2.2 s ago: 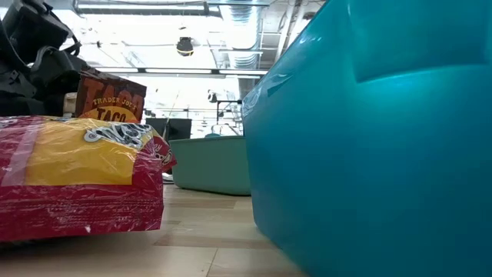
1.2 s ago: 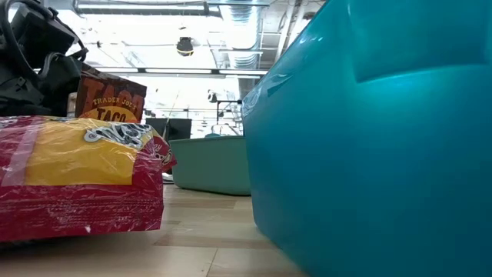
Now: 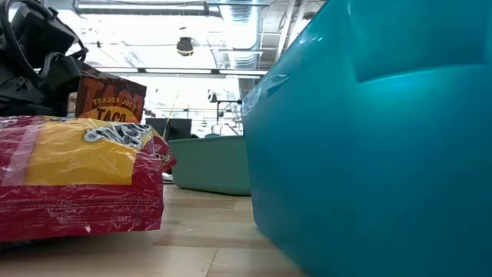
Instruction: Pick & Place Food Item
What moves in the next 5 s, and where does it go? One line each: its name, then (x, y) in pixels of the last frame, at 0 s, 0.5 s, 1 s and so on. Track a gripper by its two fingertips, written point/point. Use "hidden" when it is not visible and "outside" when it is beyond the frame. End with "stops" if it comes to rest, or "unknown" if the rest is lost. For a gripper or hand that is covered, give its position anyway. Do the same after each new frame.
spice jar with gold lid: (88, 141) (88, 141) (89, 139) (115, 110) (126, 103) (153, 74) (180, 35) (190, 22) (200, 8) (217, 7) (242, 14)
robot's left gripper: (117, 167)/(84, 167) (117, 167)/(84, 167) (117, 167)/(84, 167) (138, 141)/(109, 135) (147, 135)/(127, 130) (173, 104)/(161, 94) (204, 43)/(201, 21) (215, 12)/outside (216, 15)/outside (219, 17)/outside (253, 37)/(260, 7)

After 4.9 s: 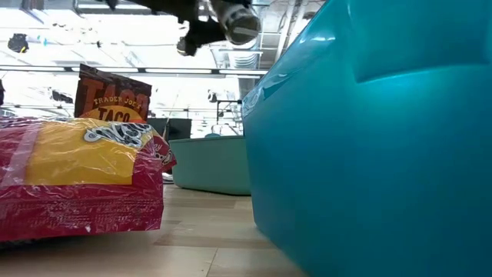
spice jar with gold lid: (234, 13) (274, 15) (303, 17) (317, 19) (320, 22) stops
robot's left gripper: (244, 33)/(251, 4) (284, 39)/(292, 8) (311, 45)/(323, 14) (318, 54)/(331, 24) (315, 57)/(327, 30) (317, 51)/(329, 23) (318, 49)/(330, 21) (319, 49)/(331, 20) (317, 55)/(329, 26) stops
robot's right gripper: (337, 35)/(337, 35) (337, 34)/(337, 34) (337, 31)/(337, 31) (338, 28)/(337, 30) (342, 10)/(335, 34) outside/(329, 37) (332, 6)/(321, 45) (320, 1)/(307, 41) outside/(296, 41) (306, 2)/(293, 45) (303, 5)/(292, 42)

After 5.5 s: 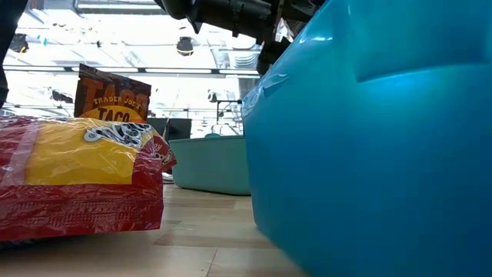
robot's left gripper: (317, 55)/(329, 26) (317, 55)/(329, 27) (316, 55)/(329, 27) (316, 56)/(329, 28) (316, 56)/(329, 28) (316, 57)/(330, 27) (315, 60)/(331, 23) (311, 66)/(327, 31) (302, 69)/(316, 43) (289, 73)/(300, 57) (282, 76)/(291, 63)
robot's right gripper: (302, 8)/(293, 40) (303, 6)/(293, 40) (304, 2)/(292, 44) (297, 4)/(286, 42) (296, 9)/(286, 44) (296, 11)/(287, 44) (299, 12)/(290, 45) (319, 15)/(311, 45) (330, 11)/(321, 40) outside/(324, 29) outside

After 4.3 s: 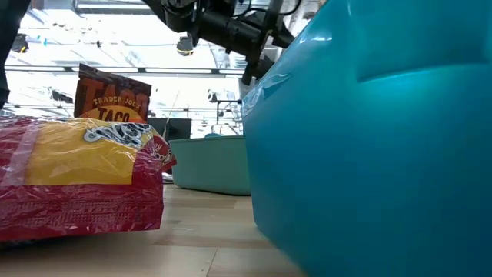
spice jar with gold lid: hidden hidden hidden hidden hidden hidden (323, 11) (315, 5) (314, 2) hidden hidden
robot's left gripper: (294, 71)/(305, 51) (283, 75)/(292, 62) (282, 75)/(292, 62) (282, 75)/(292, 62) (278, 71)/(287, 57) (250, 38)/(258, 24) (221, 2)/outside outside stops
robot's right gripper: (334, 6)/(323, 37) outside/(326, 10) outside outside outside outside outside outside outside outside outside

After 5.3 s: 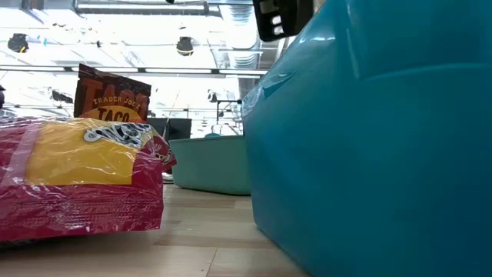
spice jar with gold lid: (327, 12) (327, 15) (327, 15) (320, 21) (320, 25) (321, 29) (321, 33) (322, 36) (323, 39) stops
robot's right gripper: outside outside/(313, 10) outside/(304, 29) outside/(292, 49) (448, 8)/(295, 76) (449, 27)/(299, 87) (440, 40)/(299, 95) (433, 67)/(301, 111) (404, 88)/(289, 121) (397, 90)/(285, 121) (399, 83)/(287, 121)

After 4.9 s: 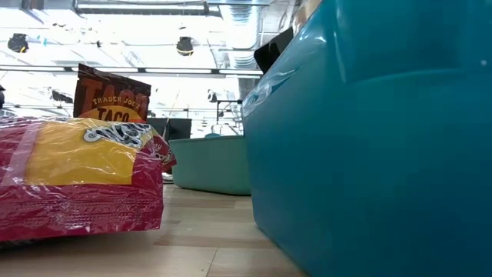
robot's right gripper: (400, 84)/(287, 121) (414, 71)/(276, 121) (415, 34)/(268, 106) outside/(283, 23) outside outside outside outside outside (281, 17)/(279, 22) (321, 77)/(321, 79)

